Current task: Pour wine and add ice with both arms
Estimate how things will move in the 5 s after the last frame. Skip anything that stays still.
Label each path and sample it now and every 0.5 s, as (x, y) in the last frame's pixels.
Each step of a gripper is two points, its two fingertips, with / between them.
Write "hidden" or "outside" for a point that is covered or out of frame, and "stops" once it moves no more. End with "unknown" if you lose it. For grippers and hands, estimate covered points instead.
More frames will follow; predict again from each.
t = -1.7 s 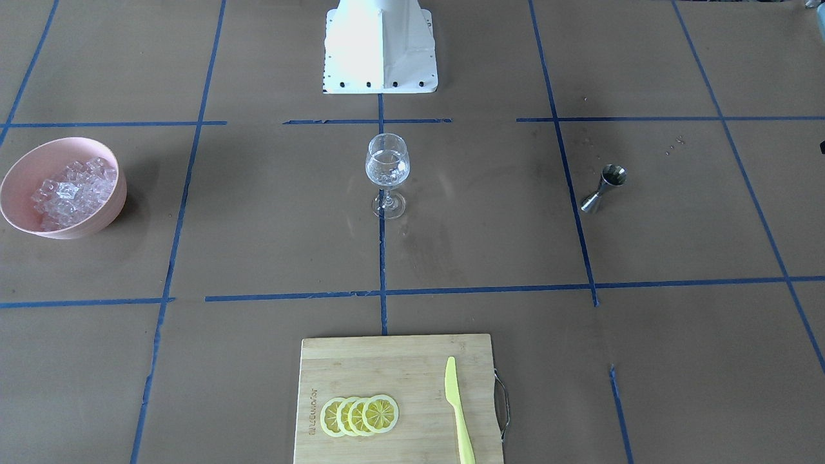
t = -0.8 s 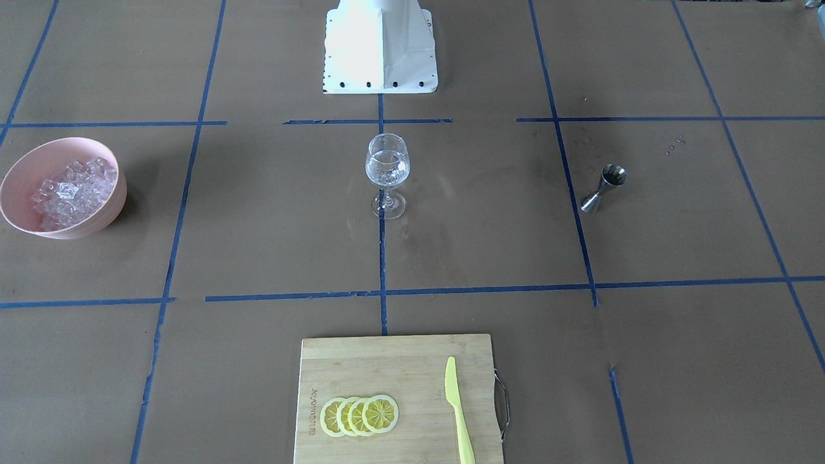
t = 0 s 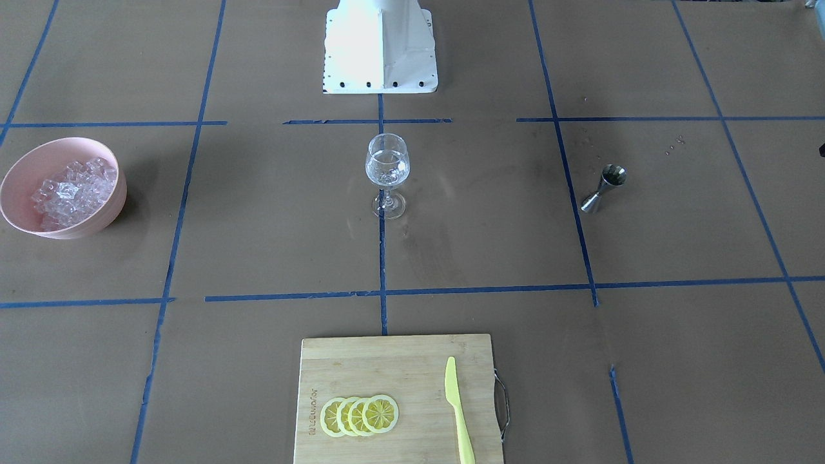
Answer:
robot's left gripper: outside/(824, 155) outside/(778, 148) (755, 170)/(713, 146) (712, 174)/(672, 153) (660, 172)/(622, 153) (623, 172)/(583, 158) (628, 188)/(585, 182) (627, 198)/(585, 196) (617, 201)/(585, 198) (603, 199)/(586, 198) (601, 196)/(591, 194)

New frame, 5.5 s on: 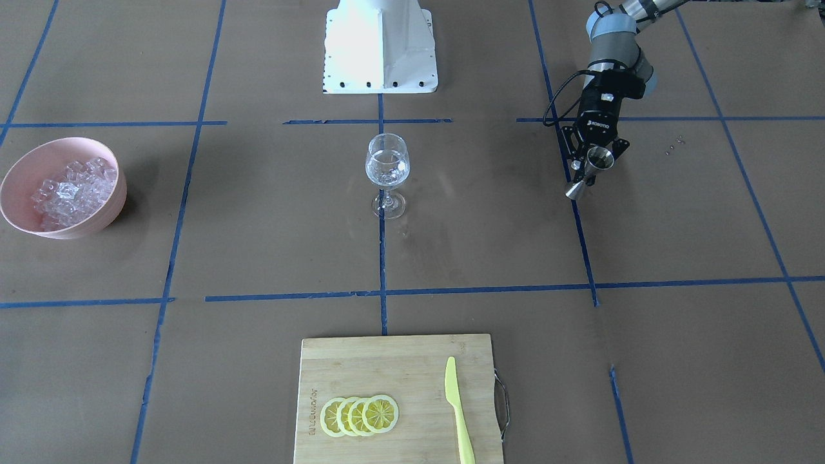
steel jigger: (590, 173) (559, 168) (533, 163) (517, 158) (502, 153) (489, 153) (476, 152) (463, 151) (450, 148) (437, 146) (424, 143)
robot's left gripper: (588, 186)/(577, 183) (549, 184)/(538, 181) (527, 178)/(516, 174) (512, 173)/(500, 169) (503, 171)/(491, 167) (494, 175)/(482, 172) (488, 172)/(476, 170) (461, 167)/(449, 165) (440, 162)/(430, 160) (436, 158)/(427, 155) (429, 157)/(422, 155)

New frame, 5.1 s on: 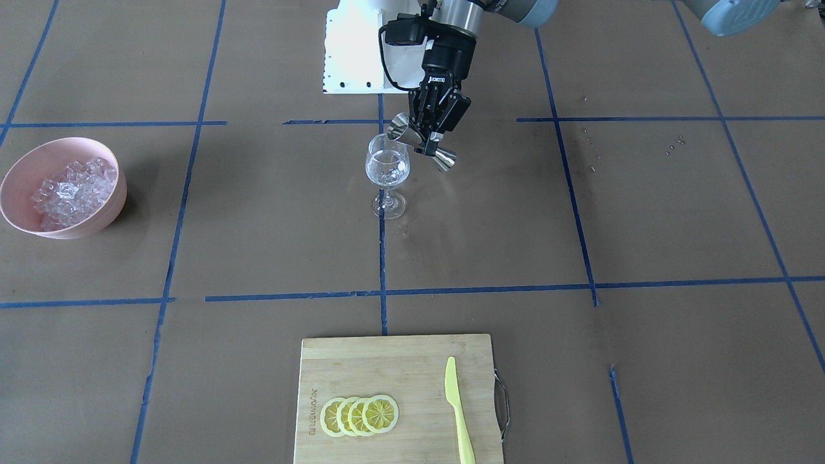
steel jigger: (421, 143) (426, 146) (430, 149) (434, 152) (431, 151) (429, 151) (432, 151) (439, 152) (452, 152) (521, 152) (590, 152)
robot's left gripper: (428, 158)/(421, 156) (435, 165)/(430, 163) (443, 169)/(439, 168) (441, 166)/(438, 165) (434, 163)/(432, 162) (435, 164)/(436, 163) (433, 163)/(434, 163) (434, 163)/(432, 163) (473, 169)/(466, 168) (543, 171)/(534, 171) (615, 167)/(605, 166)

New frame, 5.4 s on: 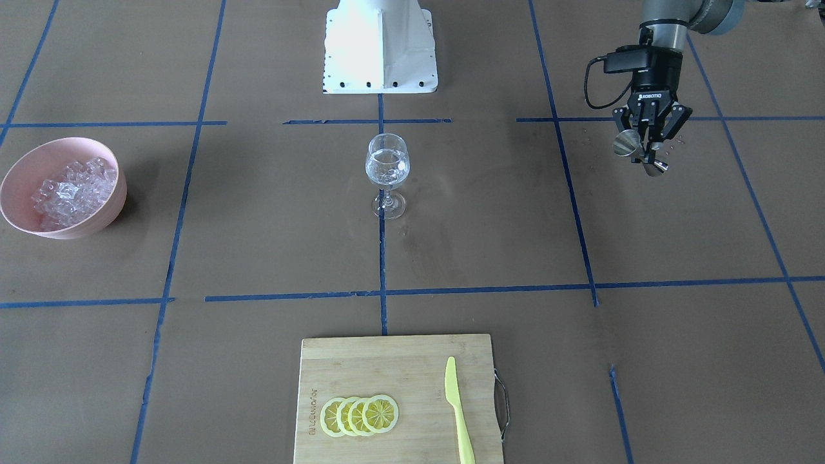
steel jigger: (641, 152) (663, 154) (685, 157) (686, 163) (676, 168) (664, 172) (654, 175) stops
robot's left gripper: (648, 165)/(638, 164) (681, 166)/(669, 166) (691, 169)/(680, 169) (687, 177)/(676, 177) (678, 185)/(667, 185) (657, 185)/(647, 184) stops

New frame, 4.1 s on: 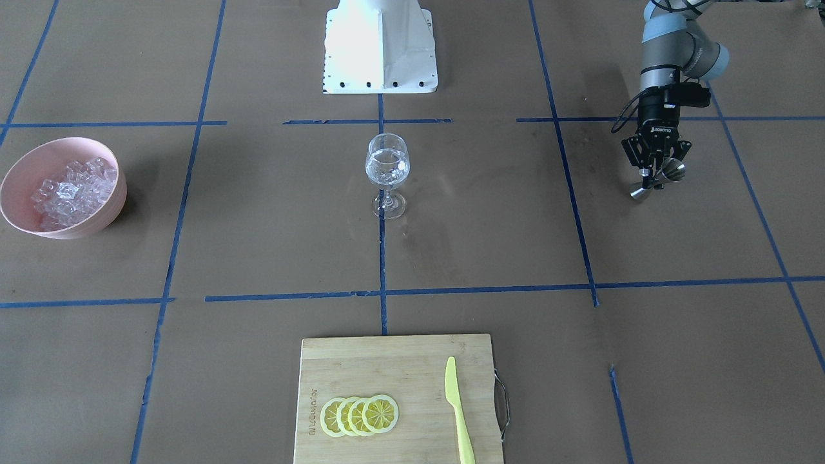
robot's left gripper: (657, 190)/(648, 189) (657, 190)/(647, 189) (655, 190)/(646, 189) (656, 189)/(641, 188) (664, 187)/(635, 184) (664, 183)/(623, 178) (655, 172)/(615, 164) (671, 153)/(631, 143) (722, 154)/(677, 145) (750, 156)/(705, 144) (776, 148)/(734, 134)
robot's right gripper: outside outside outside outside outside outside outside outside (43, 180)/outside (90, 185)/(43, 189) (76, 186)/(28, 186)

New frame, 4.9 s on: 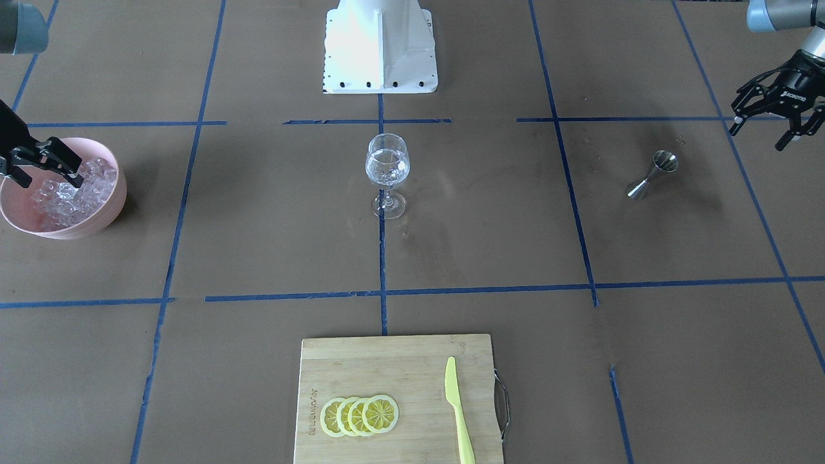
clear ice cube: (66, 191) (66, 191) (70, 188) (82, 179) (136, 169) (256, 158) (306, 150) (357, 142) (388, 142) (388, 156) (388, 165)
robot's right gripper: (76, 187)/(27, 187) (87, 186)/(41, 185) (82, 190)/(51, 190) (76, 188)/(63, 188) (127, 174)/(115, 175) (298, 149)/(287, 149) (394, 131)/(383, 129) (401, 131)/(389, 130) (398, 141)/(386, 139) (388, 142)/(346, 136) (271, 149)/(226, 142)

